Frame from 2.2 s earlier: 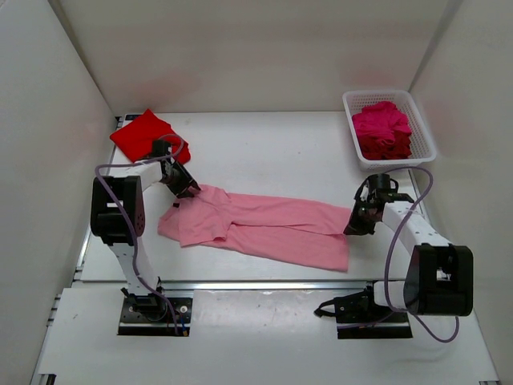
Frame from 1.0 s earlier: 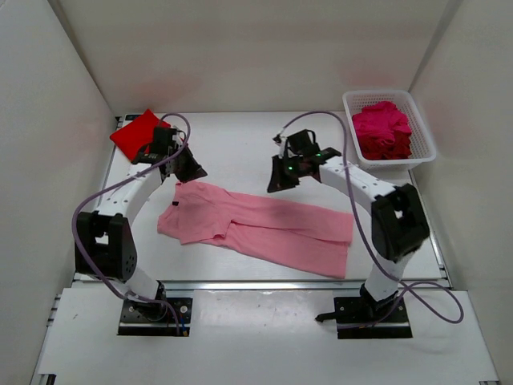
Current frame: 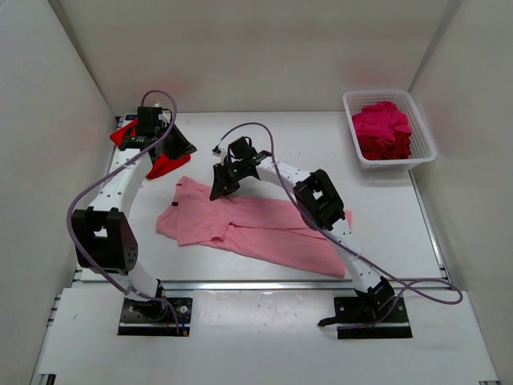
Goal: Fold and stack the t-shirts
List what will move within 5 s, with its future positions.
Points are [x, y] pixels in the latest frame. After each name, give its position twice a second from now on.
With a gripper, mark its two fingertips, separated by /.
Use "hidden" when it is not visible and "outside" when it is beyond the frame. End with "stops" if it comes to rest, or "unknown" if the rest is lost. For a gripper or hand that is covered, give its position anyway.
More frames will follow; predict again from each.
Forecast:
light pink t-shirt: [253, 228] [269, 210] [285, 192] [290, 186] [290, 186] [283, 191] [277, 198] [274, 201] [274, 202] [274, 192] [275, 177]
robot's left gripper: [194, 149]/[197, 147] [222, 171]/[227, 168] [240, 239]/[253, 236] [257, 255]/[270, 249] [272, 254]/[282, 246] [267, 252]/[267, 252] [235, 275]/[245, 270] [232, 276]/[241, 271] [240, 272]/[240, 271] [240, 257]/[241, 257] [246, 196]/[247, 195]
robot's right gripper: [212, 200]/[213, 200] [256, 140]/[257, 141] [286, 126]/[299, 129] [333, 126]/[347, 128] [330, 194]/[342, 198] [330, 229]/[342, 234] [311, 265]/[321, 271] [307, 266]/[312, 270] [310, 271]/[310, 271] [310, 248]/[310, 248] [317, 196]/[317, 196]

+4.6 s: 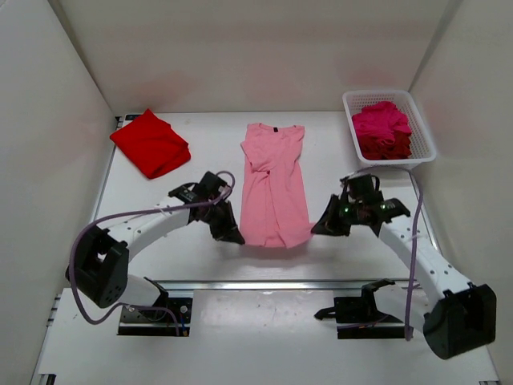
light pink t-shirt: [274, 187] [276, 174] stops
robot's left gripper: [243, 241]/[244, 240] [245, 193]/[246, 192] [241, 185]/[241, 185] [242, 175]/[246, 172] [240, 177]/[241, 176] [250, 205]/[251, 205] [243, 214]/[244, 214] [239, 216]/[240, 216] [241, 209]/[241, 209] [240, 217]/[240, 216] [240, 217]/[240, 216]
robot's right gripper: [313, 233]/[313, 233] [316, 189]/[316, 189] [308, 176]/[308, 176] [310, 170]/[310, 171] [310, 170]/[310, 170] [279, 185]/[279, 185] [281, 187]/[281, 187] [286, 151]/[286, 151] [275, 173]/[275, 173] [271, 188]/[271, 188] [274, 167]/[274, 167]

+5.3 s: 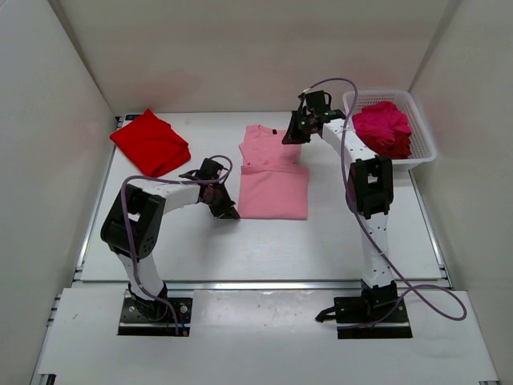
light pink t-shirt: [273, 173] [273, 173] [273, 173] [269, 185] [263, 200] [262, 199] [264, 181] [252, 177] [252, 177] [256, 179] [260, 180]
robot's left gripper: [236, 217]/[238, 216] [229, 220]/[237, 215] [238, 219]/[242, 216] [240, 218]/[240, 217] [227, 239]/[228, 239] [223, 223]/[223, 223] [224, 167]/[224, 167] [205, 168]/[217, 160] [230, 168]/[234, 165] [238, 203]/[243, 200] [230, 213]/[235, 209]
robot's right gripper: [282, 144]/[282, 144] [309, 200]/[314, 203] [303, 220]/[308, 225] [304, 217]/[304, 217] [304, 228]/[304, 228] [303, 221]/[303, 221] [291, 149]/[291, 149] [280, 143]/[284, 145] [282, 145]/[282, 145] [263, 177]/[263, 177] [276, 183]/[276, 183]

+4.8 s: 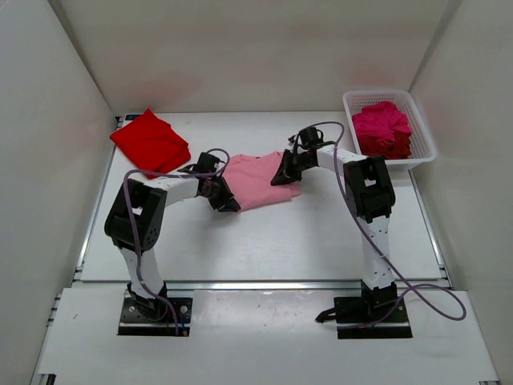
light pink t-shirt: [259, 180] [262, 180] [268, 178] [278, 172] [247, 132] [175, 132] [154, 137] stops
robot's left gripper: [235, 211]/[239, 208] [221, 207]/[233, 197] [229, 193]/[242, 180] [251, 179]/[253, 176] [251, 126]/[251, 126] [134, 137]/[138, 128] [133, 153]/[142, 129] [226, 142]/[251, 132] [237, 223]/[260, 217] [245, 212]/[257, 205] [240, 183]/[247, 180]
robot's right gripper: [273, 185]/[273, 185] [278, 171]/[280, 172] [296, 194]/[301, 196] [308, 197]/[314, 200] [314, 197]/[319, 201] [308, 208]/[313, 212] [303, 214]/[317, 223] [295, 213]/[314, 221] [284, 207]/[301, 213] [274, 193]/[292, 198] [284, 187]/[284, 187]

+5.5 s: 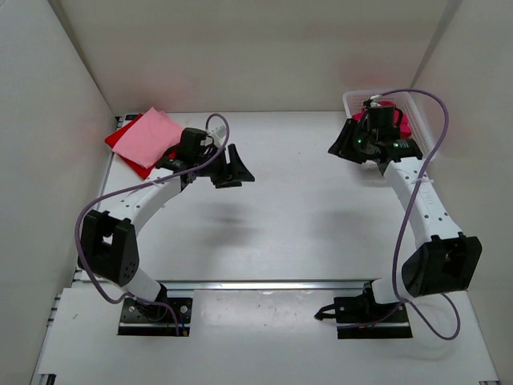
magenta t-shirt: [381, 122] [381, 122] [381, 122] [381, 122] [381, 122] [382, 121] [387, 98] [339, 144] [301, 187] [291, 222] [288, 236]
robot's left gripper: [242, 182]/[255, 177] [257, 196]/[262, 194] [260, 209]/[264, 207] [259, 209]/[264, 207] [259, 208]/[263, 206] [260, 201]/[265, 199] [251, 159]/[256, 155] [231, 134]/[236, 129] [214, 129]/[220, 123] [228, 189]/[241, 185] [235, 216]/[248, 213]
robot's right gripper: [329, 153]/[336, 155] [381, 117]/[381, 117] [382, 129]/[390, 134] [390, 134]/[399, 141] [382, 134]/[389, 140] [387, 115]/[387, 115] [432, 45]/[432, 45] [379, 53]/[379, 53] [305, 119]/[305, 119] [286, 156]/[294, 157] [302, 227]/[305, 227]

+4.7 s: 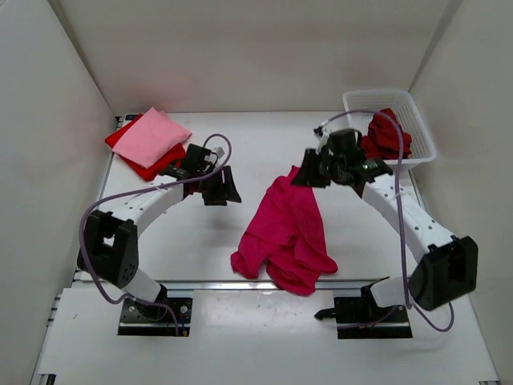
magenta t-shirt: [288, 236] [288, 236] [288, 236] [288, 236] [288, 238] [291, 237] [293, 235] [294, 234] [294, 223] [279, 195] [262, 165]
robot's left gripper: [227, 203]/[242, 199] [227, 220]/[238, 216] [210, 239]/[218, 232] [209, 249]/[217, 242] [218, 254]/[230, 248] [232, 246]/[252, 243] [242, 251]/[262, 256] [243, 262]/[254, 267] [250, 218]/[250, 218] [206, 89]/[206, 89] [184, 79]/[184, 79]
robot's right gripper: [293, 185]/[295, 185] [285, 222]/[291, 222] [244, 231]/[256, 225] [243, 235]/[253, 229] [254, 226]/[254, 226] [297, 174]/[297, 174] [325, 169]/[325, 169] [325, 164]/[325, 164] [329, 149]/[329, 149] [366, 94]/[366, 94] [366, 81]/[366, 81]

